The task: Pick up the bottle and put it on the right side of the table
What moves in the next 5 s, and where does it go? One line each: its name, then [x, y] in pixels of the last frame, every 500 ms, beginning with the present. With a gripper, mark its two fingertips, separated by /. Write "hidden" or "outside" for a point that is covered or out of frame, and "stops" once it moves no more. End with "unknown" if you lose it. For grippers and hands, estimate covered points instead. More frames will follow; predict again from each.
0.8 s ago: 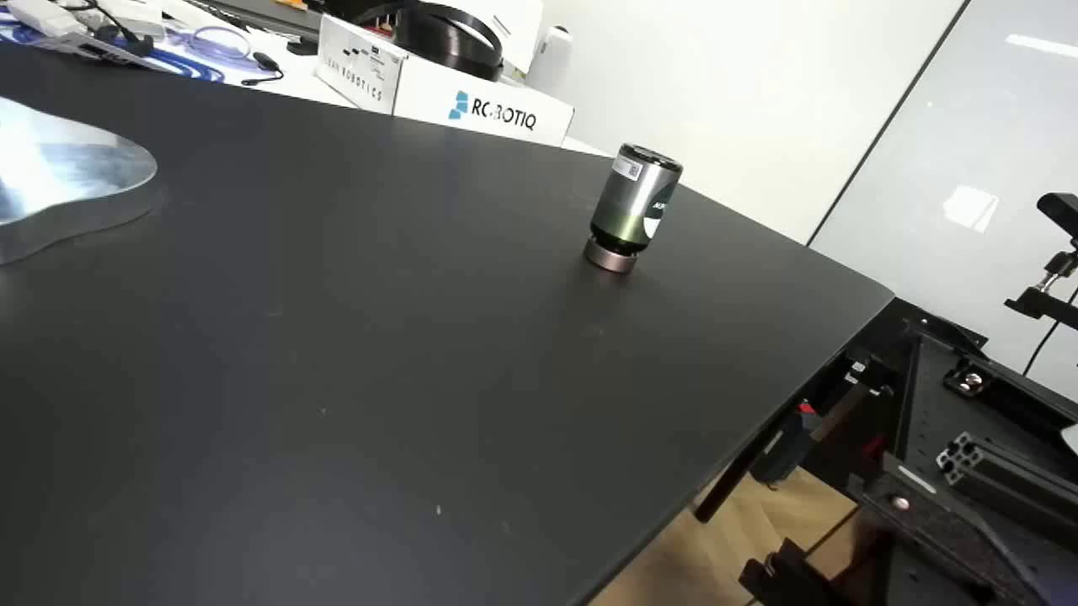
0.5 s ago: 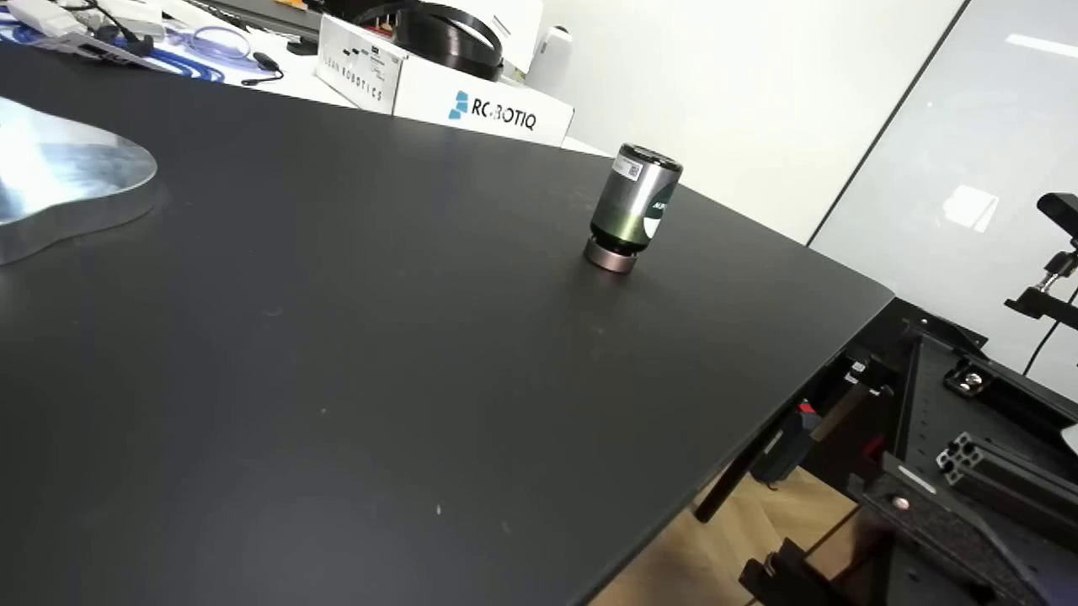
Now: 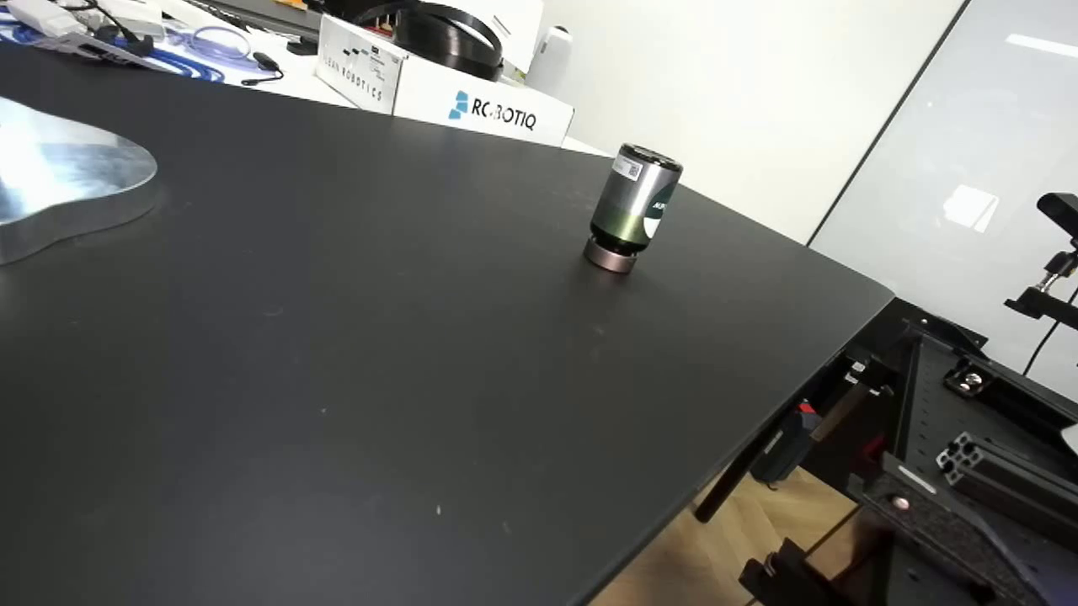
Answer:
green metallic bottle: [632, 207] [632, 207] [632, 207] [632, 207] [632, 207] [632, 207] [632, 207] [632, 206] [635, 186] [664, 112] [714, 65]
gripper: outside outside outside outside [706, 37]/[689, 20] [689, 111]/[667, 105] [681, 147]/[658, 146] [673, 171]/[649, 174] [661, 170]/[644, 174] [691, 82]/[672, 77] [752, 38]/[739, 27]

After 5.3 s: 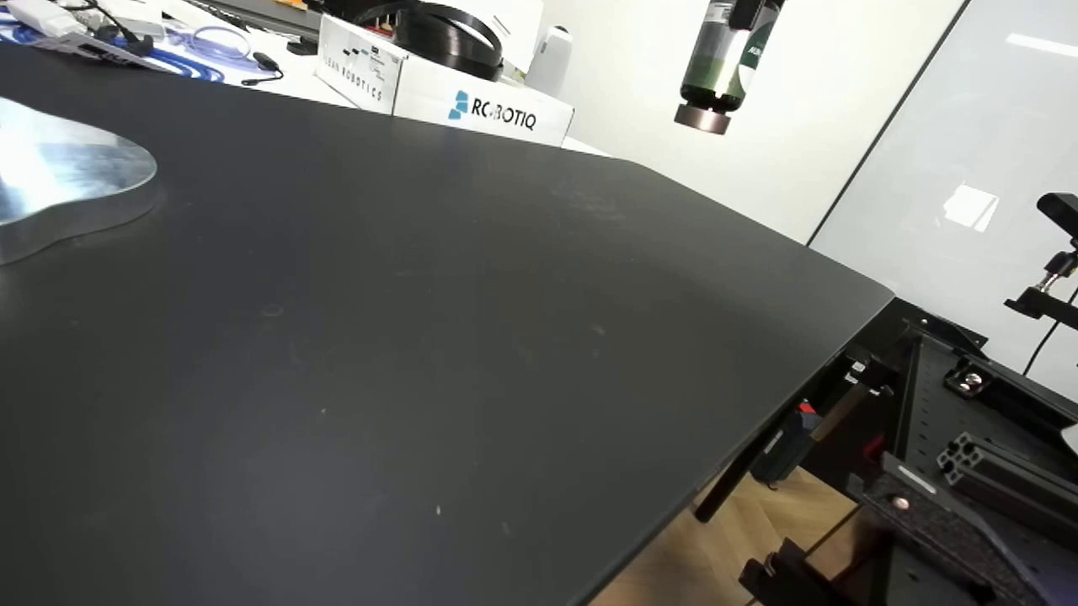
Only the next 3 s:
green metallic bottle: [726, 59] [698, 63] [669, 67] [673, 121] [674, 150] [672, 162] [670, 172]
gripper: [753, 38]/[740, 27] [722, 40]/[704, 28] [692, 53]/[668, 41] [698, 107]/[673, 98] [698, 154]/[673, 148] [696, 155]/[671, 148] [694, 162]/[669, 156]

